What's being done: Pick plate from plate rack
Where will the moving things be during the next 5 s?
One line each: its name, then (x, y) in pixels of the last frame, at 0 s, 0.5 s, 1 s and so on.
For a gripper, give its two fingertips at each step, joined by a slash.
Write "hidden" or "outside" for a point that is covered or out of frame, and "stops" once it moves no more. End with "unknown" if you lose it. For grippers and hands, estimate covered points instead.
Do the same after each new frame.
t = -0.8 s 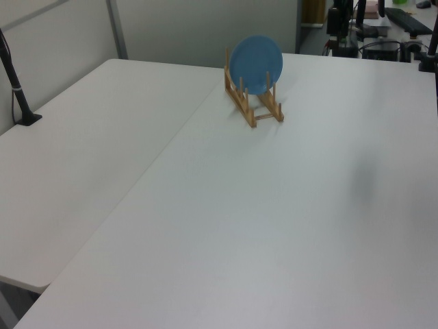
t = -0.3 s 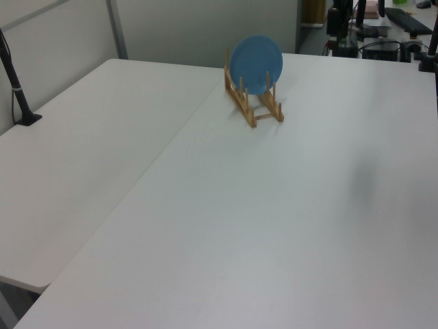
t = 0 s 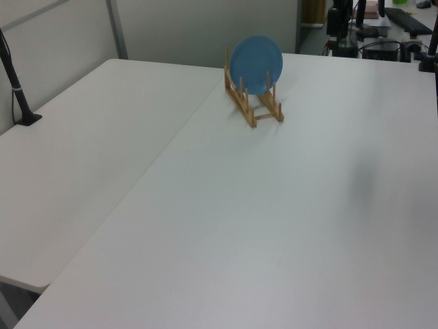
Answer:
blue plate: (256, 65) (256, 65) (256, 65) (256, 65) (256, 65) (255, 65) (260, 56) (261, 36) (252, 38) (260, 68) (309, 113)
black robot gripper: (332, 49)/(333, 45) (325, 45)/(327, 41) (296, 36)/(299, 32) (282, 41)/(286, 36) (272, 45)/(274, 41) (272, 45)/(273, 42) (276, 36)/(277, 34) (279, 17)/(280, 15) (272, 23)/(273, 20) (279, 52)/(279, 49) (305, 95)/(305, 92)

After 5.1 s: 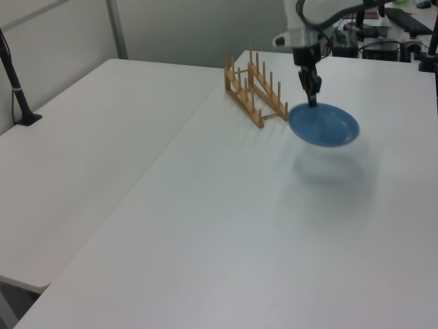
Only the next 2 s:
blue plate: (324, 125) (341, 153) (343, 158) stops
black robot gripper: (313, 106)/(312, 104) (323, 136)/(321, 134) (320, 129)/(314, 125) (308, 99)/(306, 91) (314, 65)/(314, 58)

